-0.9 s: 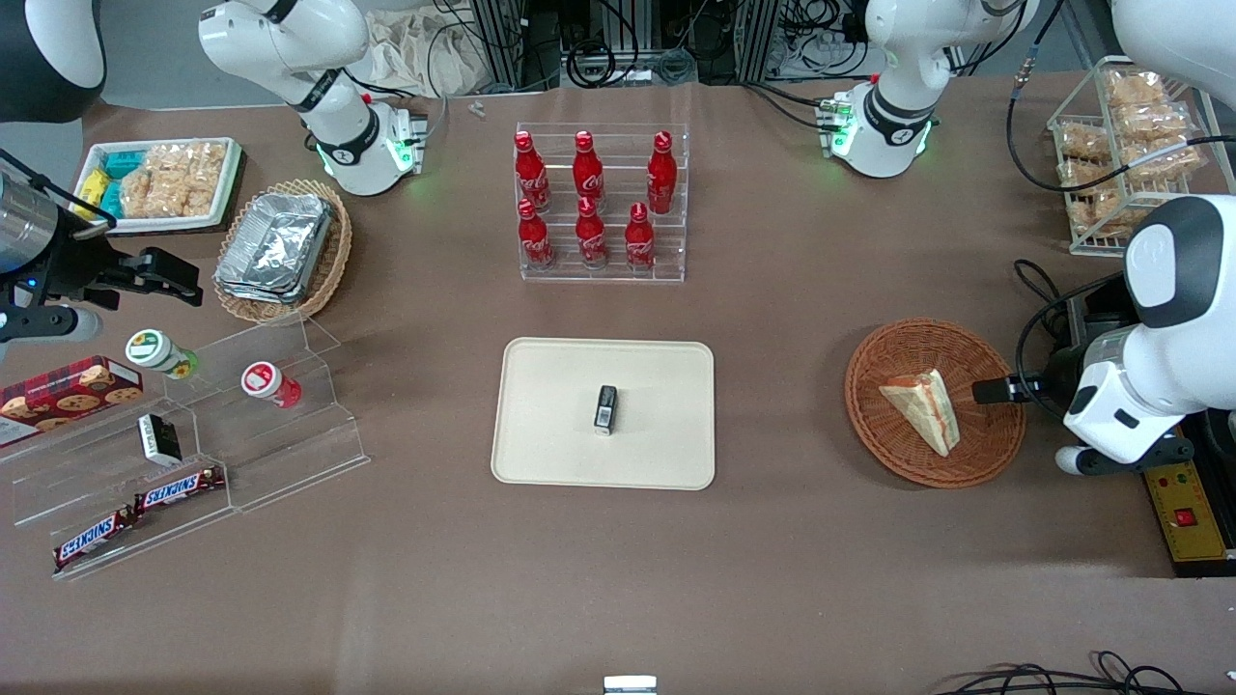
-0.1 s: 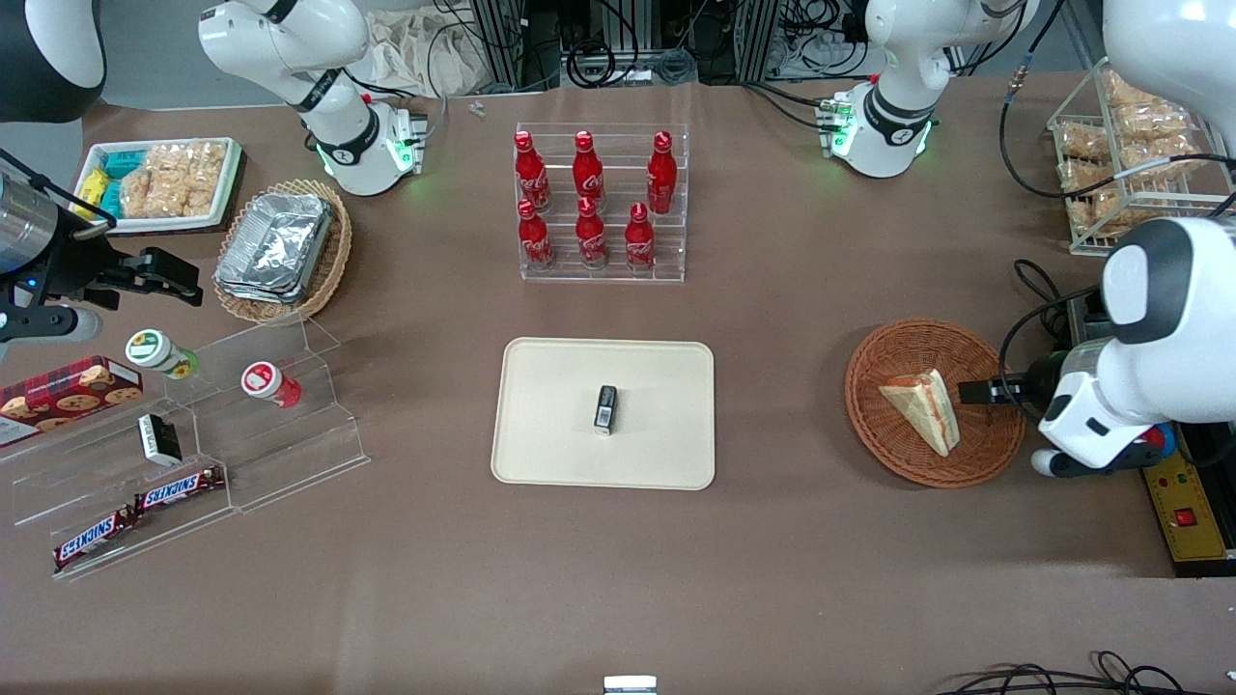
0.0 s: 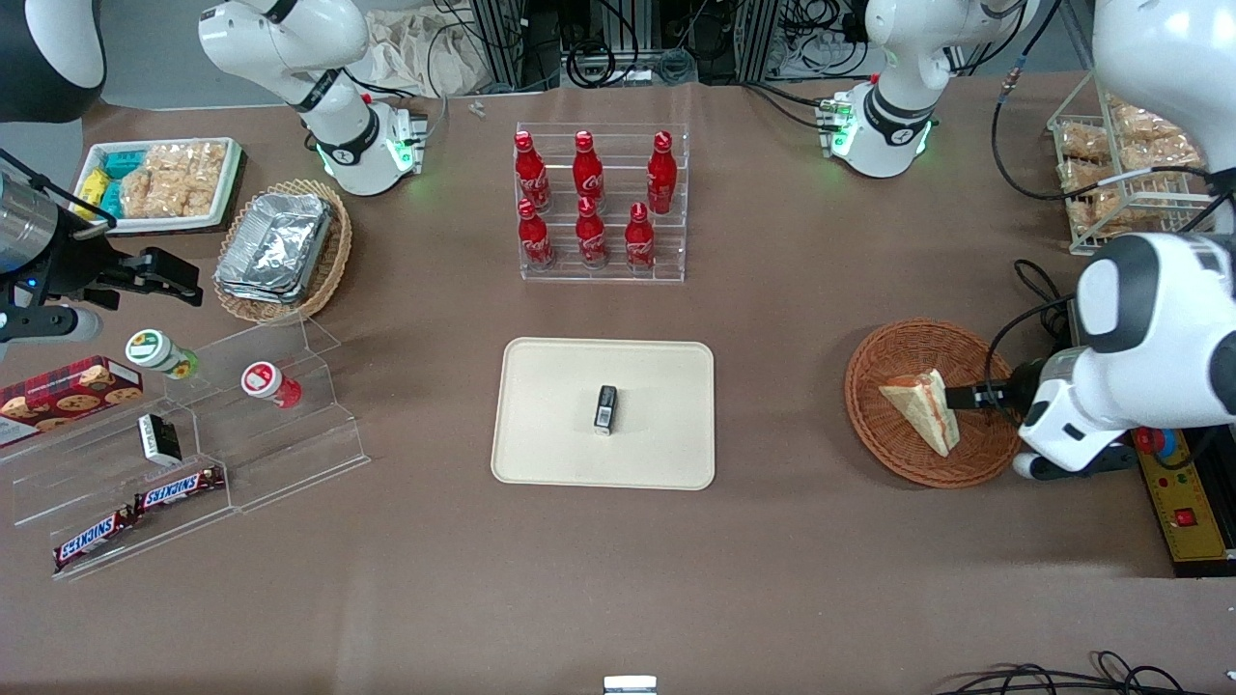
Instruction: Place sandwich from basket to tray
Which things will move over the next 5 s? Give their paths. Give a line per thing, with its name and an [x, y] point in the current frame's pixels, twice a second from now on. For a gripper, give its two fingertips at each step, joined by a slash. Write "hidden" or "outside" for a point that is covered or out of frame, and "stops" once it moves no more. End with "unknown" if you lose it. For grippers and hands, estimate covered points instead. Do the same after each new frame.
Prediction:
triangular sandwich: [923, 409] [923, 409] [923, 409] [925, 404] [898, 401] [799, 405] hidden hidden hidden hidden hidden
gripper: [950, 401]/[1009, 392] [919, 429]/[968, 410] [907, 421]/[950, 401] [916, 410]/[934, 401] [906, 403]/[920, 396] [796, 399]/[807, 398] [714, 397]/[725, 398] [687, 396]/[695, 397] [676, 398]/[705, 402] [739, 409]/[796, 410] [892, 409]/[958, 409]

